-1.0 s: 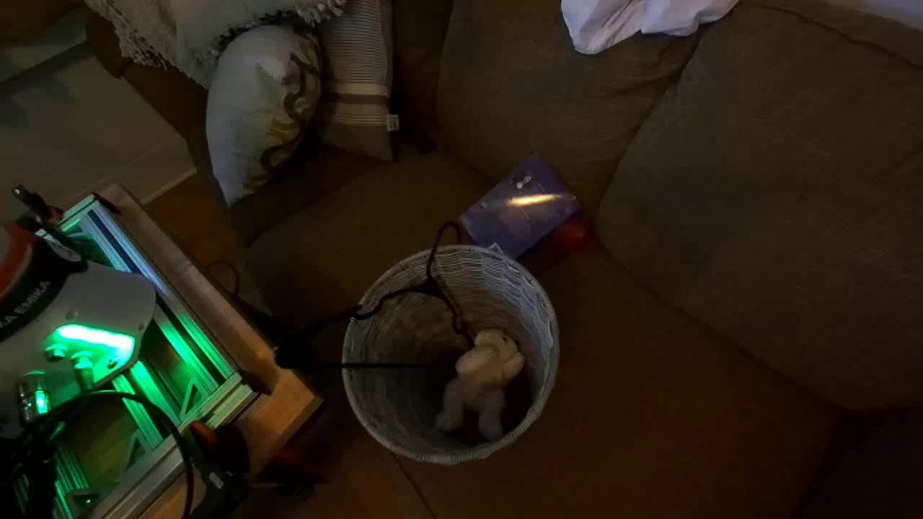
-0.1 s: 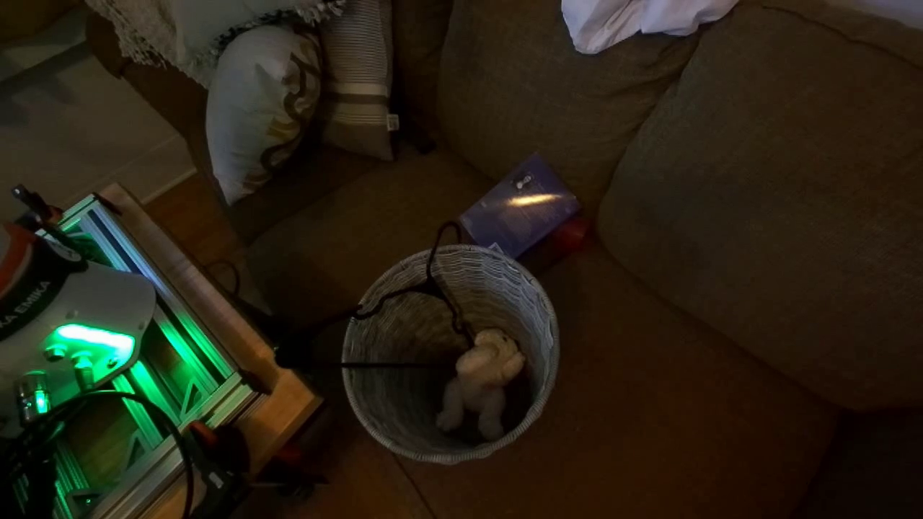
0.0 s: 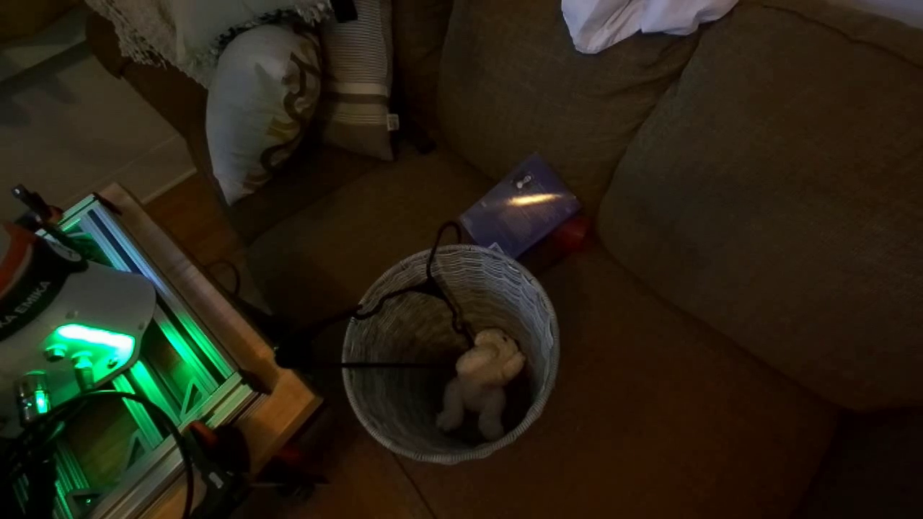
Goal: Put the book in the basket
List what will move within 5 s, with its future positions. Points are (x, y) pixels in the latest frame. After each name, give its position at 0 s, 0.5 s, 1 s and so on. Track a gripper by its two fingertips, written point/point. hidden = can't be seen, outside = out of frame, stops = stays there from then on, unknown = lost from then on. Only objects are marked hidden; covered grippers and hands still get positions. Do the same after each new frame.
gripper: (350, 17)/outside (395, 94)/(389, 78) (406, 81)/(392, 73) (430, 138)/(401, 134) (455, 172)/(427, 161) (462, 143)/(431, 140) (459, 137)/(426, 137) (469, 134)/(439, 130) (488, 185)/(465, 175) (512, 182)/(489, 175) (523, 181)/(505, 173)

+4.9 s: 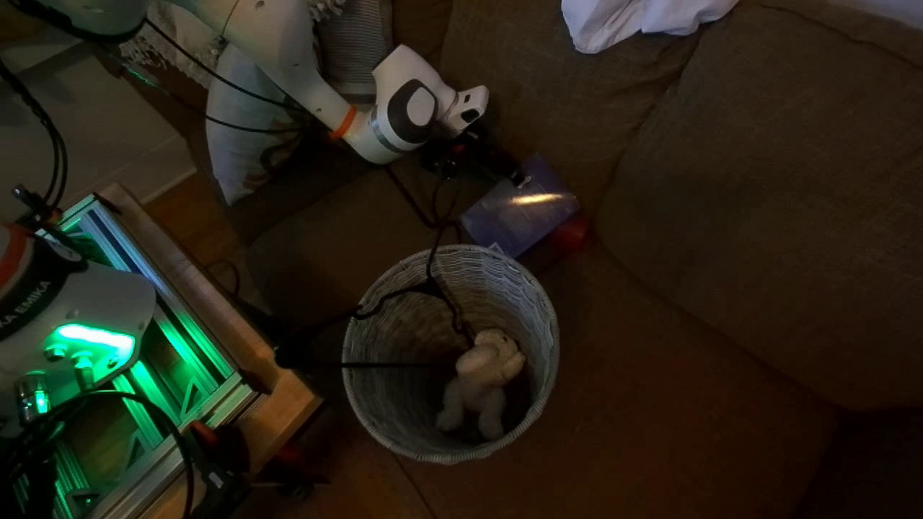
purple book: (519, 211) (521, 213) (522, 215) (522, 215) (522, 215) (534, 218) (547, 222) (560, 222) (580, 125) (511, 146) (481, 250)
gripper: (519, 181)/(501, 173) (522, 190)/(509, 186) (512, 191)/(500, 186) (502, 174)/(489, 170) (512, 182)/(501, 181) (518, 211)/(511, 209) (532, 211)/(531, 211) (546, 194)/(546, 193) (537, 106)/(539, 105) (453, 120)/(458, 118) (419, 194)/(431, 181)

